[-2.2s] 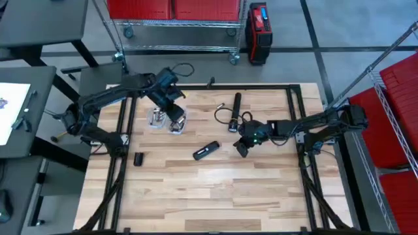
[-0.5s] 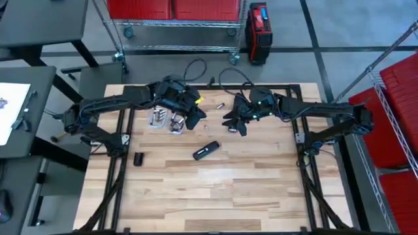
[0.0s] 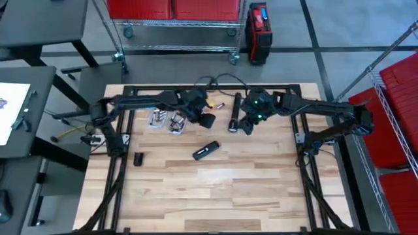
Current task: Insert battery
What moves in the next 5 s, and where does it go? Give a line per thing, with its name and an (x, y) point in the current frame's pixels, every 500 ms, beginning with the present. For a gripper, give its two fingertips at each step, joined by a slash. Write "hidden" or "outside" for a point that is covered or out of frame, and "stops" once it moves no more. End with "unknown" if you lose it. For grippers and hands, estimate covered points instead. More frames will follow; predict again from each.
left gripper: (202, 124)/(209, 117) (204, 129)/(212, 123) (204, 129)/(211, 124) (204, 129)/(211, 125) (204, 129)/(211, 126) (204, 129)/(211, 128) (203, 129)/(211, 129) (206, 130)/(211, 129) (206, 130)/(210, 129) (208, 138)/(211, 136) (209, 146)/(212, 144)
right gripper: (238, 127)/(239, 121) (246, 127)/(247, 121) (246, 128)/(247, 122) (246, 129)/(247, 123) (247, 130)/(248, 124) (247, 130)/(248, 124) (247, 130)/(248, 124) (247, 130)/(248, 124) (246, 132)/(247, 126) (242, 132)/(243, 126) (238, 132)/(239, 125)

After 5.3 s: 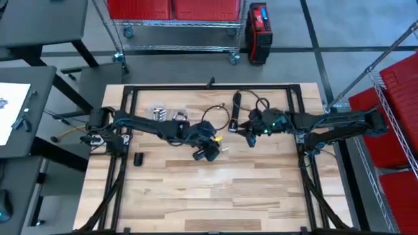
small silver battery: (225, 149) (269, 161) (280, 181) hidden hidden hidden hidden hidden hidden hidden (236, 123)
left gripper: (210, 151)/(212, 148) (207, 153)/(210, 150) (205, 153)/(208, 150) (204, 153)/(208, 151) (204, 153)/(208, 151) (204, 153)/(208, 151) (203, 154)/(207, 151) (203, 154)/(206, 151) (202, 154)/(206, 151) (206, 139)/(209, 135) (212, 121)/(211, 114)
right gripper: (235, 133)/(237, 125) (238, 144)/(240, 138) (272, 166)/(270, 160) (278, 200)/(273, 193) (281, 207)/(276, 202) (278, 203)/(272, 198) (282, 205)/(278, 201) (284, 205)/(282, 202) (285, 204)/(283, 202) (263, 169)/(262, 166) (236, 124)/(236, 121)

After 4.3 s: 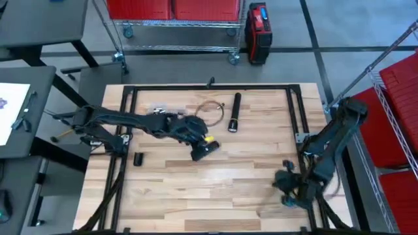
small silver battery: hidden (236, 123) (219, 144) (191, 180) (163, 216) (160, 220) (155, 221) (150, 221) (147, 221) stops
left gripper: (204, 147)/(208, 143) (210, 128)/(210, 122) (200, 133)/(201, 127) (182, 152)/(184, 148) (163, 172)/(168, 169) (160, 134)/(166, 130) (157, 118)/(163, 115) (155, 119)/(161, 116) stops
right gripper: (274, 187)/(272, 184) (247, 142)/(247, 139) (237, 128)/(238, 125) (239, 136)/(241, 131) (242, 143)/(244, 136) (242, 142)/(244, 136) (242, 141)/(245, 134) (242, 138)/(246, 132) (242, 139)/(246, 133) stops

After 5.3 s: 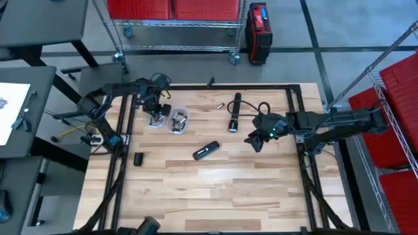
left gripper: (153, 122)/(159, 119) (154, 123)/(158, 120) (154, 123)/(158, 121) (155, 120)/(158, 118) (156, 112)/(159, 110) (156, 111)/(160, 109) (154, 117)/(159, 116) (153, 119)/(158, 117) (152, 122)/(158, 120) stops

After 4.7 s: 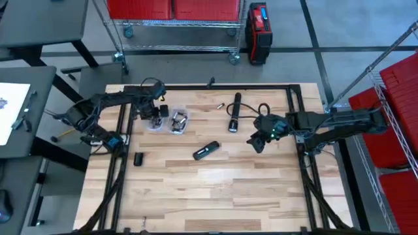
left gripper: (152, 124)/(157, 122) (153, 125)/(157, 123) (153, 125)/(156, 123) (157, 117)/(161, 115) (177, 121)/(180, 117) (173, 121)/(177, 118) (164, 121)/(168, 118) (154, 121)/(159, 118) stops
right gripper: (246, 142)/(251, 136) (247, 142)/(251, 136) (247, 142)/(251, 136) (248, 144)/(253, 137) (244, 144)/(247, 137) (242, 146)/(245, 139) (240, 149)/(244, 142) (239, 151)/(243, 145) stops

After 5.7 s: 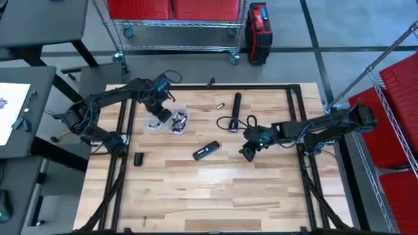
left gripper: (154, 119)/(159, 117) (154, 120)/(159, 117) (153, 121)/(159, 118) (152, 122)/(159, 119) (152, 123)/(158, 121) (152, 125)/(158, 124) (152, 126)/(157, 126) (153, 126)/(157, 126) (154, 120)/(158, 120) (170, 128)/(174, 128) (190, 141)/(194, 140)
right gripper: (239, 151)/(243, 146) (239, 152)/(243, 146) (238, 152)/(243, 146) (238, 152)/(243, 146) (239, 152)/(243, 146) (239, 152)/(243, 146) (239, 152)/(243, 146) (238, 153)/(243, 146) (239, 153)/(243, 146) (232, 150)/(235, 144) (223, 147)/(224, 140)

